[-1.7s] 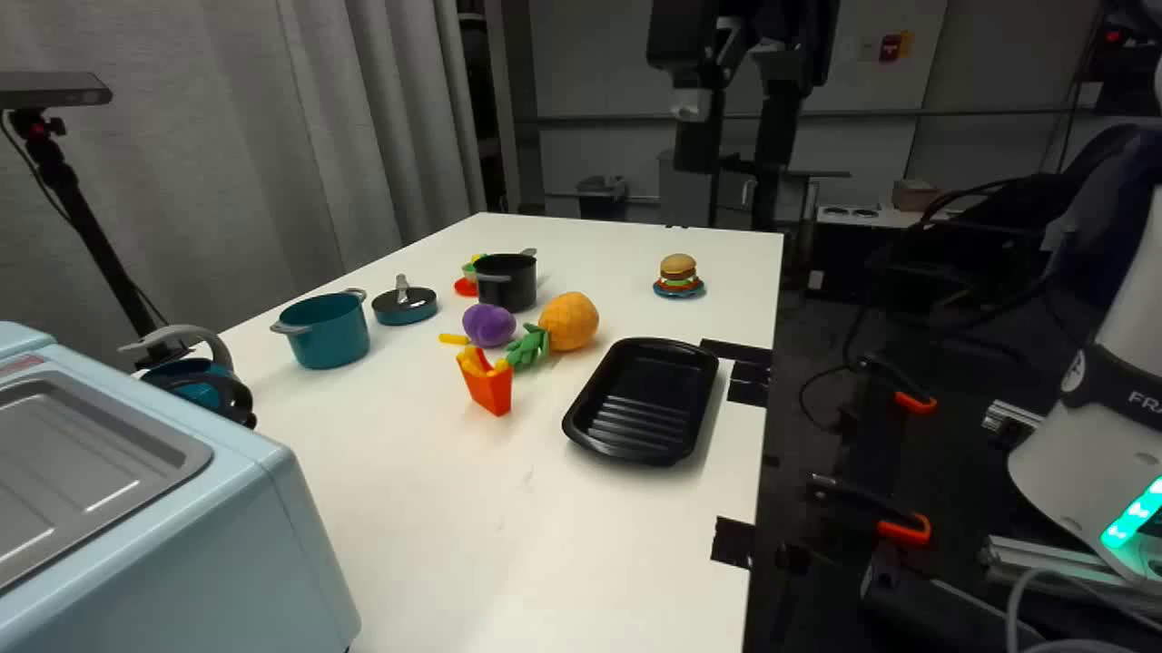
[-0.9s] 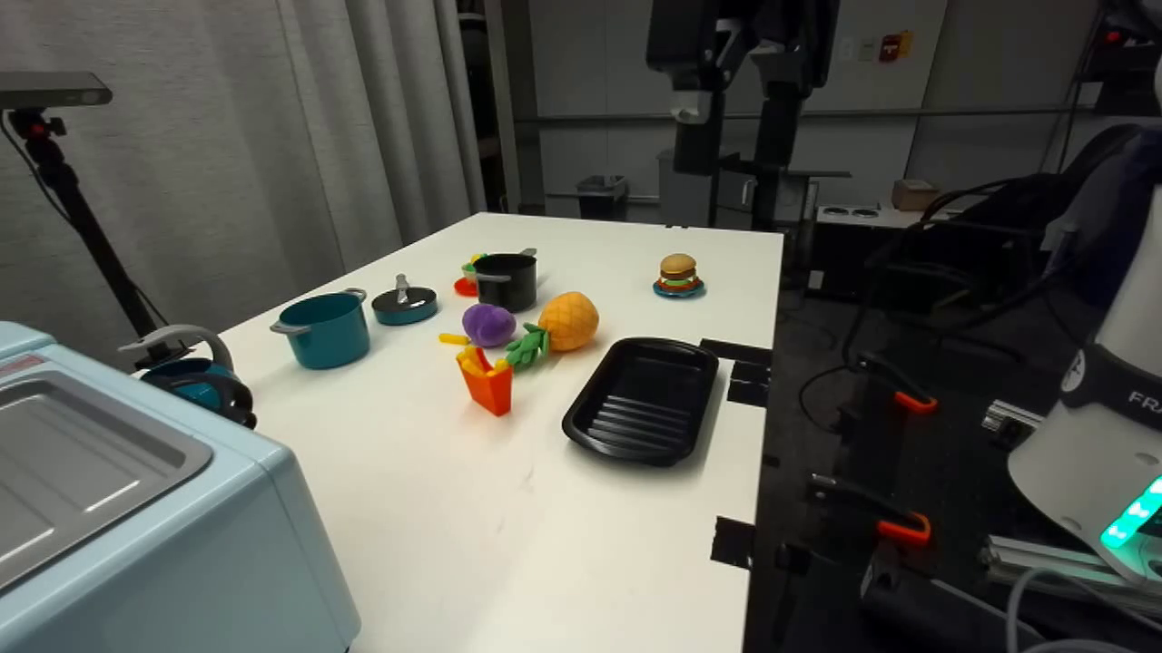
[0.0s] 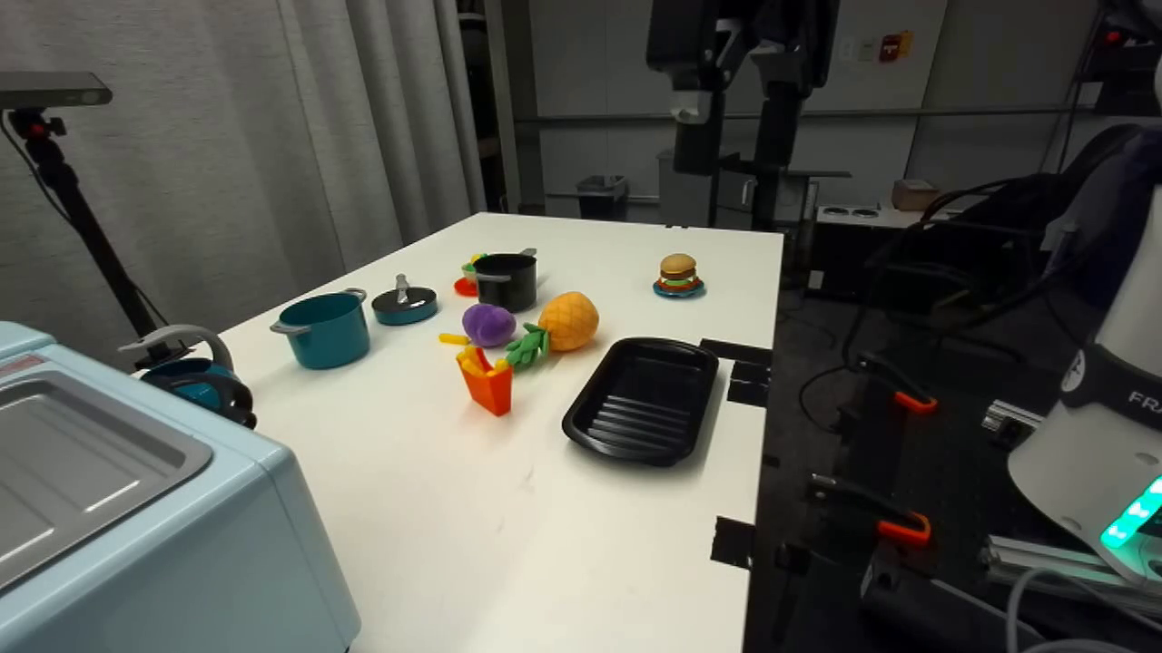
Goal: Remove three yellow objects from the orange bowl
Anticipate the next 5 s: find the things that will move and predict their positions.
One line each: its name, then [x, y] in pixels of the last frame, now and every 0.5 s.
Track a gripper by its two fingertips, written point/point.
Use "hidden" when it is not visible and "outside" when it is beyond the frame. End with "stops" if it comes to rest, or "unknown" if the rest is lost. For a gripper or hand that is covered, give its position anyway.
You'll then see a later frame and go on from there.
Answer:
gripper: [765, 160]/[694, 170] [765, 163]/[694, 174] [723, 187]/[648, 202] [643, 200]/[564, 215] [573, 249]/[494, 267] [544, 278]/[473, 300] [528, 289]/[466, 313] [520, 292]/[457, 316] [523, 297]/[461, 322] [516, 322]/[456, 347] [506, 346]/[447, 375]

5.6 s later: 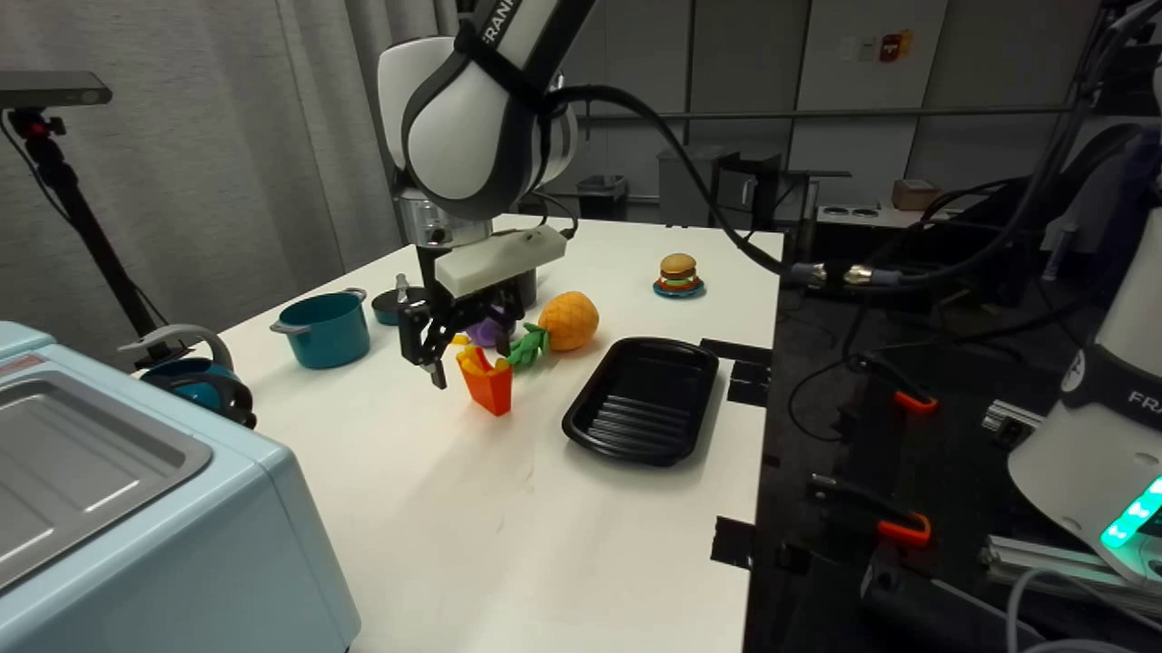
yellow toy fry: [477, 366] [477, 366] hidden [474, 375] [477, 374] [477, 374] [477, 374] [476, 373] [475, 372] [474, 362] [473, 333]
yellow toy fry: [474, 370] [474, 370] hidden hidden [472, 377] [475, 377] [472, 377] [472, 376] [472, 375] [472, 365] [471, 337]
gripper: [501, 353]/[443, 382] [507, 355]/[450, 384] [496, 375]/[468, 390] [490, 378]/[469, 389] [502, 364]/[450, 392] [492, 372]/[458, 389] [493, 355]/[446, 376] [490, 355]/[456, 370] [480, 358]/[463, 366] [475, 354]/[458, 361] [469, 312]/[451, 318]

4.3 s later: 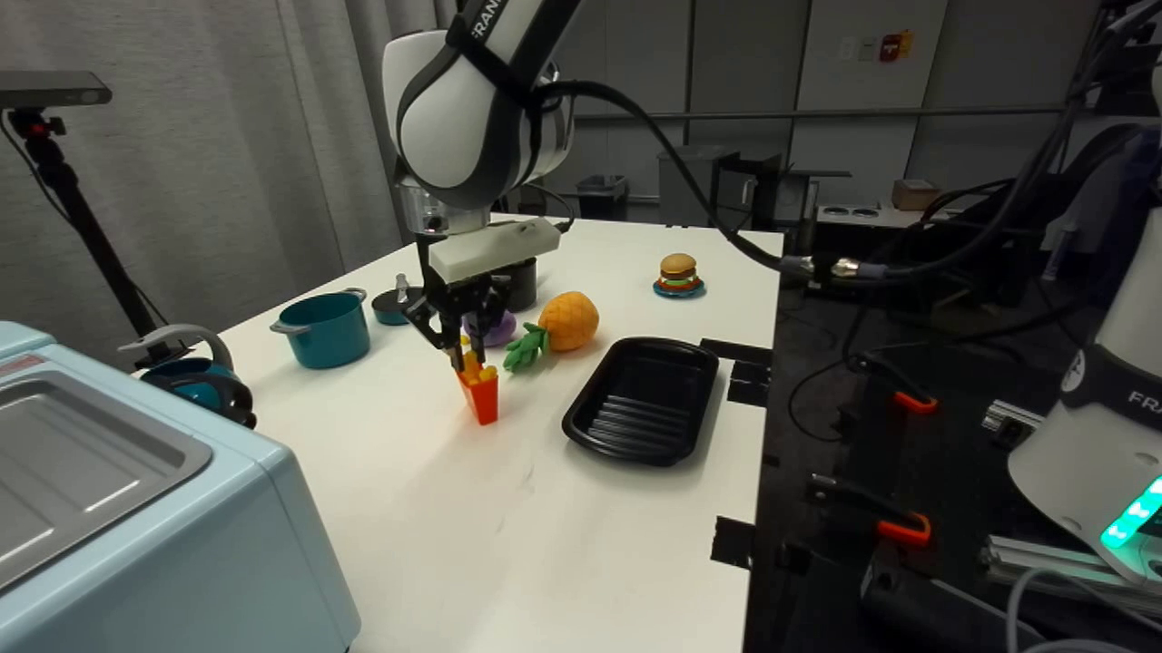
yellow toy fry: [474, 372] [473, 342] [472, 313] [486, 312] [501, 328] [494, 341] [493, 350] stops
yellow toy fry: [472, 374] [471, 346] [471, 319] [485, 319] [500, 336] [489, 350] [479, 357] [469, 353] stops
gripper: [478, 359]/[461, 366] [470, 328]/[453, 334] [468, 291]/[449, 297] [493, 298]/[477, 304] [510, 320]/[495, 327] [502, 334]/[486, 340] [496, 331]/[466, 343] [503, 319]/[450, 339] [491, 311]/[435, 331] [488, 325]/[427, 345] [492, 342]/[428, 362]

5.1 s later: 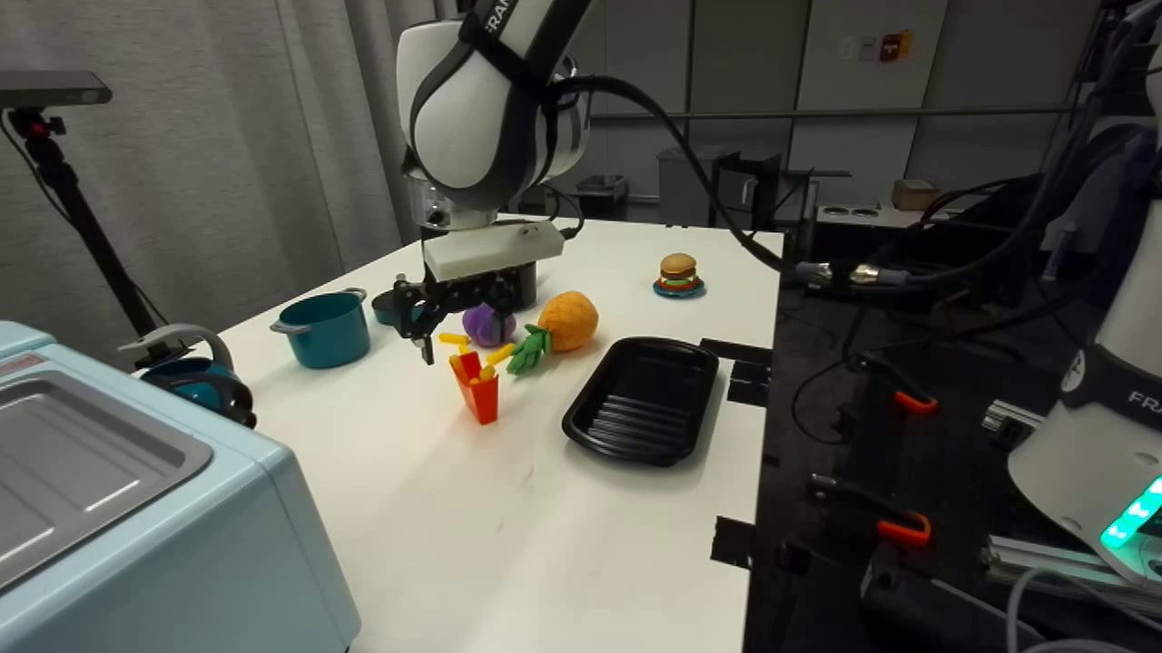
yellow toy fry: [485, 383] [485, 383] [485, 383] [485, 383] [484, 383] [480, 378] [474, 355] [468, 331] [476, 314] [499, 323] [492, 359]
gripper: [495, 339]/[431, 359] [512, 337]/[448, 355] [519, 352]/[461, 371] [508, 362]/[475, 373] [491, 370]/[480, 374] [490, 368]/[480, 371] [483, 346]/[473, 349] [469, 318]/[459, 320] [482, 298]/[473, 300] [507, 309]/[498, 311] [500, 340]/[491, 342]

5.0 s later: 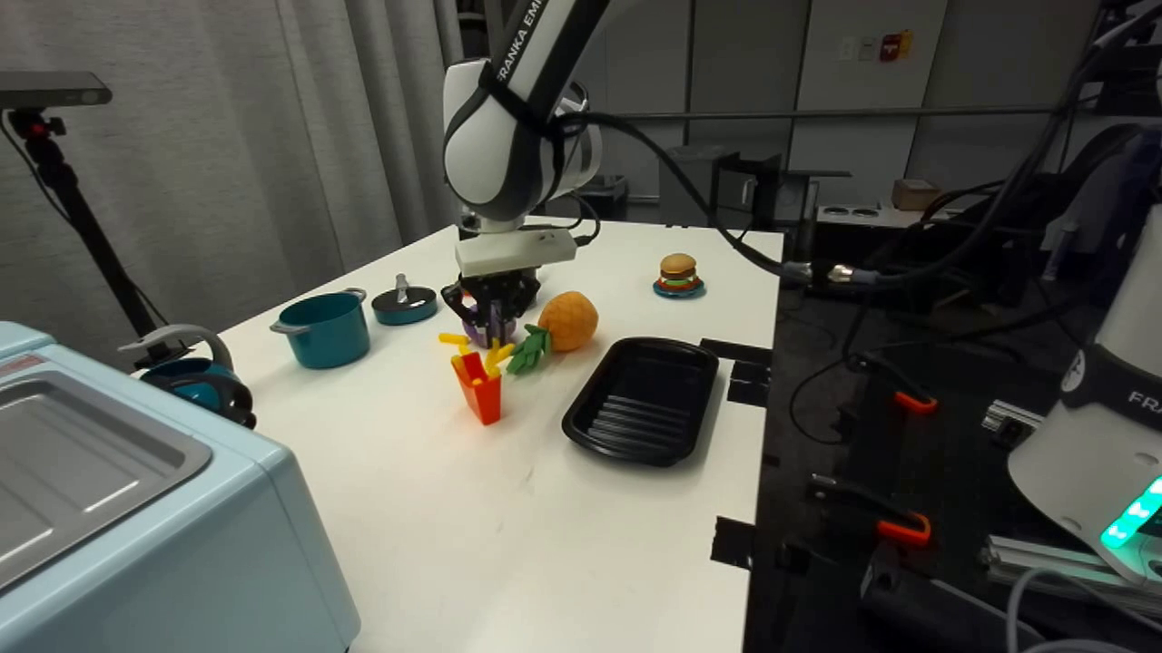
yellow toy fry: [492, 359] hidden hidden hidden hidden hidden hidden hidden hidden hidden [485, 390]
gripper: [500, 340]/[491, 342] [489, 354]/[468, 359] [501, 348]/[446, 360] [491, 336]/[428, 348] [483, 321]/[419, 332] [475, 333]/[408, 345] [478, 338]/[411, 351] [479, 345]/[411, 359] [466, 361]/[417, 373] [447, 367]/[436, 370] [448, 355]/[438, 357]

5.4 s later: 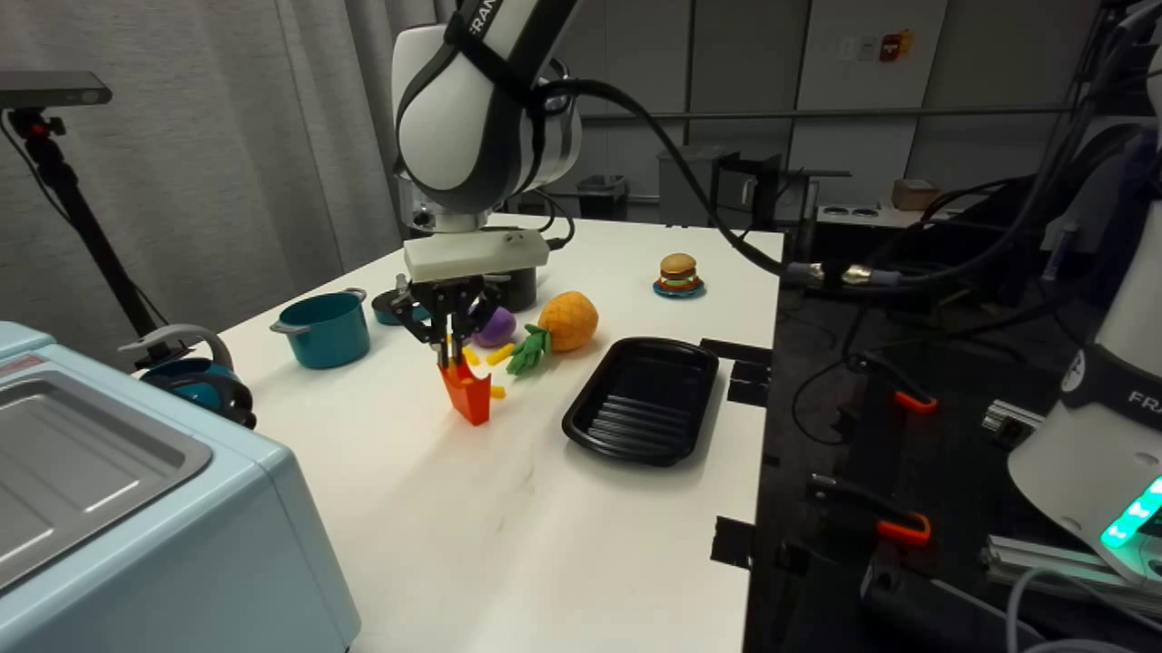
yellow toy fry: [454, 377] [449, 362] [446, 345] [458, 324] [474, 306] [513, 319] [499, 368] stops
gripper: [455, 360]/[445, 362] [454, 352]/[444, 353] [448, 329]/[438, 330] [446, 306]/[436, 307] [477, 289]/[468, 290] [517, 301]/[509, 303] [502, 350]/[493, 352] [495, 352]/[484, 354] [514, 333]/[469, 342] [515, 320]/[455, 330] [506, 317]/[443, 327]

